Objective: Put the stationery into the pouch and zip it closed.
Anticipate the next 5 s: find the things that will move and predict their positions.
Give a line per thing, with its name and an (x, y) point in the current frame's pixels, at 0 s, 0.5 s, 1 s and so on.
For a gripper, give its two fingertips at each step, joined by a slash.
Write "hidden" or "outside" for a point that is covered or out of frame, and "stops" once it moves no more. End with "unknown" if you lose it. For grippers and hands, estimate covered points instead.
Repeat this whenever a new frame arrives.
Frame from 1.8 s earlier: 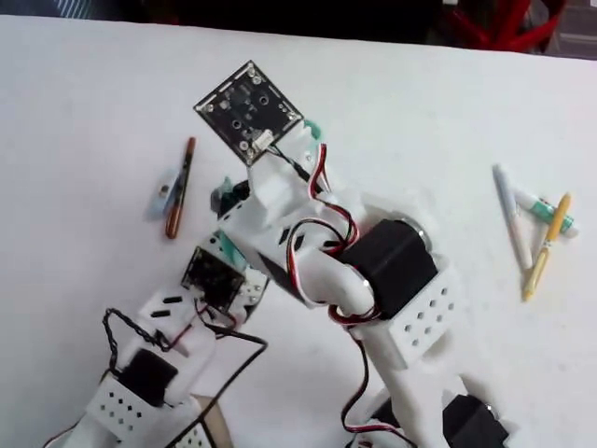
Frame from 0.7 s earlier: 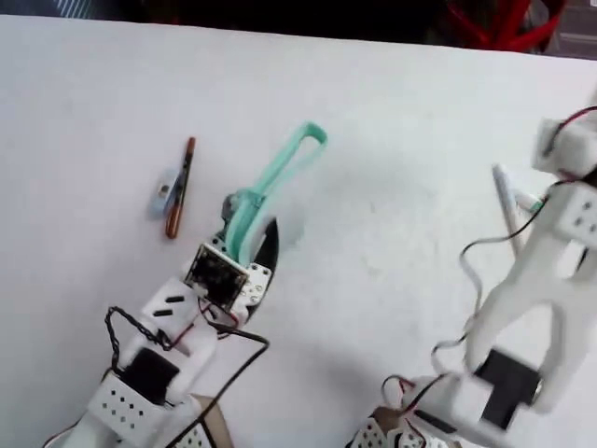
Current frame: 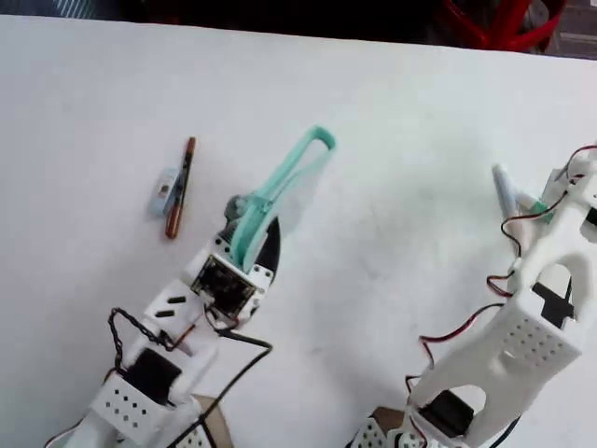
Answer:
translucent pouch with teal zipper: (277, 210) (277, 210) (277, 210) (277, 210) (277, 210) (277, 210) (277, 210) (279, 211) (253, 205) stops
yellow pen: hidden (547, 246) (547, 246) (549, 245) (552, 242) (555, 237) (559, 232) (497, 142) (332, 88) (248, 56) (261, 65)
left gripper: (243, 206)/(278, 217) (243, 206)/(278, 217) (243, 206)/(278, 217) (243, 206)/(278, 217) (243, 206)/(278, 217) (243, 206)/(279, 217) (243, 206)/(279, 217) (242, 207)/(283, 220) (211, 207)/(273, 209) stops
right gripper: (550, 198)/(575, 207) (547, 205)/(571, 215) (548, 209)/(571, 217) (554, 210)/(567, 215) (560, 205)/(569, 209) (566, 196)/(575, 200) (572, 187)/(581, 190) (514, 80)/(528, 80) (322, 3)/(343, 2) (229, 2)/(248, 0) (244, 11)/(261, 8)

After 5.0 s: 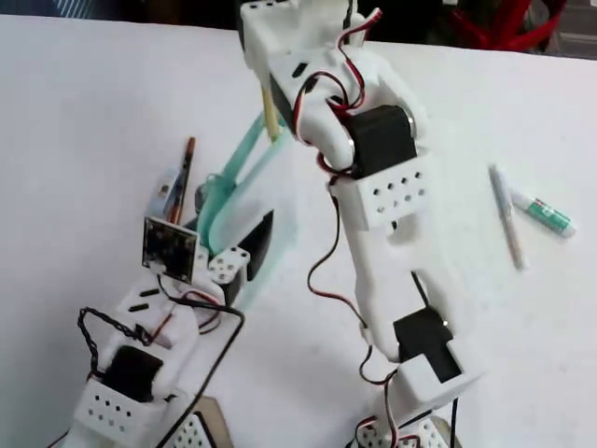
yellow pen: (261, 65) (263, 109) (264, 147) (254, 189) hidden hidden hidden hidden hidden hidden hidden
pale blue and white pen: (507, 217) (507, 217) (507, 217) (507, 217) (507, 217) (507, 217) (509, 217) (508, 217) (506, 217) (493, 215) (486, 213)
green and white glue stick: (544, 213) (544, 213) (544, 213) (544, 213) (544, 213) (544, 213) (544, 213) hidden hidden hidden (552, 203)
right gripper: (244, 11)/(261, 8) (247, 45)/(266, 43) (257, 91)/(274, 90) (241, 141)/(259, 136) (285, 130)/(326, 118) (365, 182)/(404, 176) (410, 199)/(448, 199) (448, 197)/(483, 205) (496, 200)/(525, 213) (487, 196)/(515, 209) (476, 193)/(504, 204)

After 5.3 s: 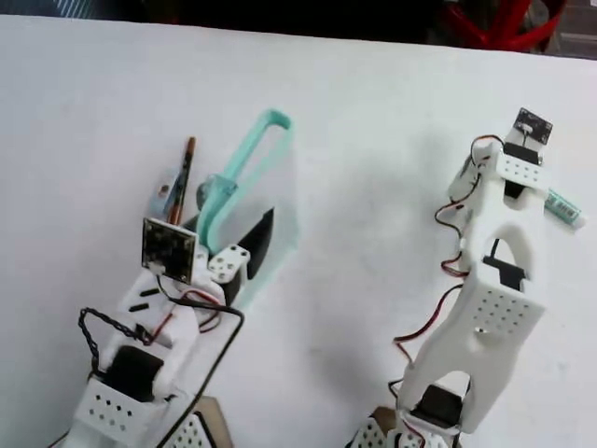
pale blue and white pen: hidden hidden (477, 207) (461, 205) (436, 202) (416, 178) (398, 111) (347, 98) (308, 77) (272, 71) (273, 76)
left gripper: (211, 207)/(273, 208) (211, 207)/(274, 209) (211, 207)/(274, 209) (211, 207)/(274, 209) (211, 207)/(274, 209) (211, 207)/(274, 209) (211, 207)/(274, 209) (213, 208)/(277, 211) (226, 214)/(288, 220) stops
right gripper: (468, 192)/(496, 202) (474, 187)/(494, 194) (479, 182)/(492, 187) (466, 177)/(476, 181) (441, 173)/(451, 176) (422, 144)/(433, 146) (400, 65)/(415, 66) (338, 55)/(361, 56) (300, 34)/(323, 31) (257, 32)/(280, 29) (259, 35)/(282, 32)

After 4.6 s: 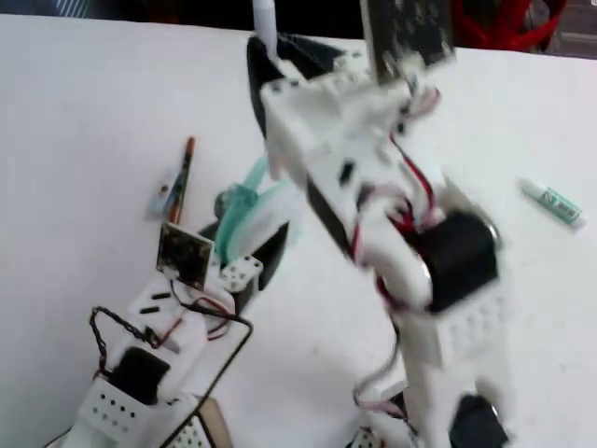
pale blue and white pen: (270, 77) (274, 75) (279, 95) (273, 142) (257, 172) hidden hidden hidden hidden hidden hidden
green and white glue stick: (552, 203) (552, 203) (552, 203) (552, 203) (552, 203) (552, 203) (552, 203) (552, 203) (552, 204) (552, 205) (545, 213)
left gripper: (228, 215)/(289, 221) (228, 215)/(289, 221) (227, 215)/(288, 221) (221, 213)/(283, 217) (216, 211)/(278, 214) stops
right gripper: (255, 38)/(277, 35) (260, 34)/(283, 31) (266, 56)/(287, 54) (262, 110)/(283, 107) (238, 155)/(271, 141) (241, 154)/(288, 129) (310, 116)/(363, 93) (458, 146)/(499, 145) (565, 193)/(591, 208) (562, 203)/(583, 219) (553, 208)/(571, 227)

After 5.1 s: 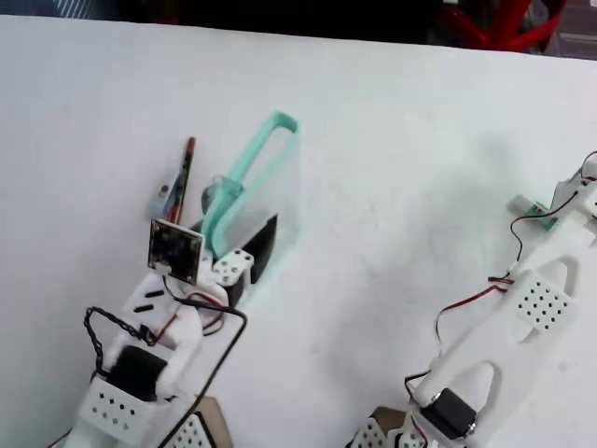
green and white glue stick: (542, 217) (528, 227) (515, 231) (515, 231) (518, 233) (519, 233) (491, 250) (461, 253) stops
right gripper: (549, 207)/(567, 228) (524, 216)/(547, 232) (513, 224)/(538, 235) (518, 222)/(544, 231) (546, 216)/(570, 225) (540, 231)/(563, 241) (513, 252)/(534, 262) (479, 260)/(503, 269) (437, 254)/(462, 256) (364, 217)/(387, 212) (339, 219)/(358, 214)

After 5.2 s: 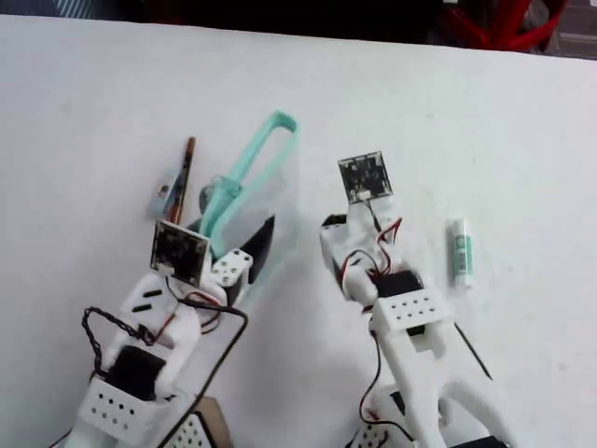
translucent pouch with teal zipper: (256, 206) (242, 202) (242, 202) (238, 200) (231, 198) (231, 198) (231, 198) (231, 198) (231, 198) (235, 194) (243, 193)
yellow pen: hidden hidden (231, 249) (232, 245) (233, 239) (233, 239) (233, 239) (233, 239) (233, 239) (237, 233) (240, 231)
pale blue and white pen: hidden hidden (243, 235) (242, 232) (242, 225) (242, 225) (242, 225) (242, 225) (242, 225) (245, 219) (248, 218)
green and white glue stick: (461, 253) (461, 253) (461, 253) (461, 253) hidden hidden (458, 251) (454, 250) (450, 249) stops
left gripper: (214, 210)/(275, 215) (191, 220)/(258, 230) (190, 222)/(263, 239) (191, 219)/(251, 231) (193, 216)/(232, 220) (193, 216)/(232, 220) (193, 216)/(232, 220) (193, 216)/(232, 220) (193, 216)/(232, 220) (199, 212)/(237, 216) (207, 212)/(244, 217)
right gripper: (329, 220)/(347, 216) (329, 220)/(347, 216) (343, 217)/(362, 213) (388, 209)/(413, 209) (437, 203)/(468, 208) (442, 208)/(473, 214) (448, 213)/(478, 220) (448, 217)/(476, 224) (448, 217)/(476, 225) (447, 217)/(470, 223) (442, 219)/(464, 224)

